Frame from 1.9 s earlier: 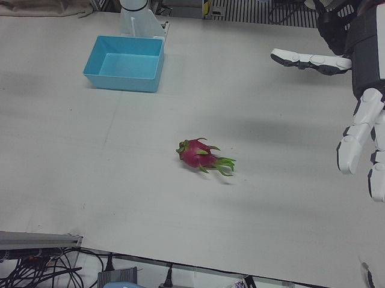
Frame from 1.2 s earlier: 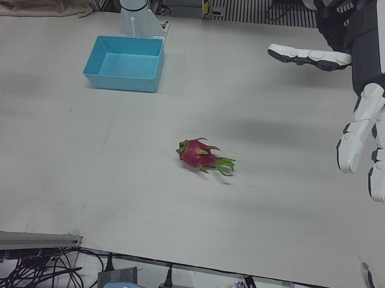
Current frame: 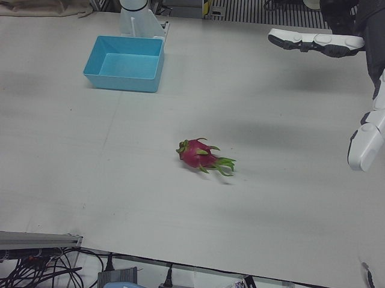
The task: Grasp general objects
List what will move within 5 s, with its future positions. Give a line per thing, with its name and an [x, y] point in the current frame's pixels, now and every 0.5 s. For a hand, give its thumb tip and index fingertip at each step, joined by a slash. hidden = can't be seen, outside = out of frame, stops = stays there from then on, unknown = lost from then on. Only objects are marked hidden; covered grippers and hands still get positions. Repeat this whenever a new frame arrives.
five-fingered robot hand: [269, 35]/[357, 168] [276, 30]/[379, 166] [244, 28]/[302, 146] [199, 26]/[196, 120] [174, 37]/[146, 114] [166, 60]/[146, 127] [157, 84]/[146, 140] [160, 97]/[154, 148] [167, 106]/[166, 155] [175, 115]/[177, 161] [179, 123]/[185, 167]

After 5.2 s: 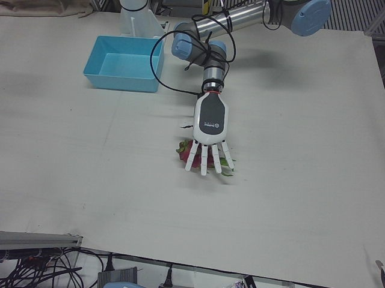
pink dragon fruit: [202, 156] [202, 156] [202, 156] [202, 156] [202, 156] [202, 156] [202, 157] [196, 156] [189, 155] [183, 154] [154, 144]
five-fingered robot hand: [180, 126]/[187, 170] [180, 130]/[188, 174] [179, 132]/[189, 177] [179, 133]/[190, 178] [178, 134]/[192, 179] [182, 135]/[193, 180] [186, 136]/[195, 181] [180, 136]/[189, 179] [173, 136]/[183, 178] [167, 136]/[177, 176] [139, 120]/[142, 165]

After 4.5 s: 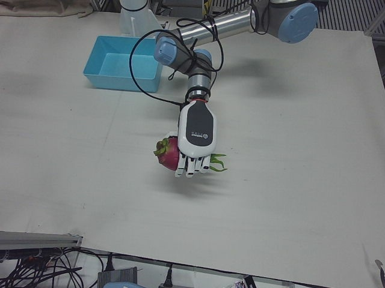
pink dragon fruit: [183, 154] [154, 144] [125, 134] [101, 105] [79, 70] [66, 44] [62, 26] [59, 12] [60, 9] [61, 6] [63, 6]
five-fingered robot hand: [167, 136]/[177, 176] [139, 120]/[142, 165] [112, 104]/[107, 153] [92, 74]/[81, 121] [74, 40]/[58, 82] [66, 18]/[43, 49] [69, 8]/[36, 24] [71, 0]/[31, 4] [72, 0]/[33, 1] [73, 0]/[35, 0] [75, 0]/[36, 0]

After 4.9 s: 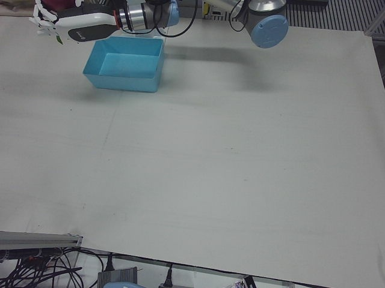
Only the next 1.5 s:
pink dragon fruit: [62, 5] [65, 10] [68, 16] [71, 20]
five-fingered robot hand: [75, 0]/[37, 0] [75, 0]/[34, 0] [74, 0]/[31, 0] [73, 0]/[29, 0]

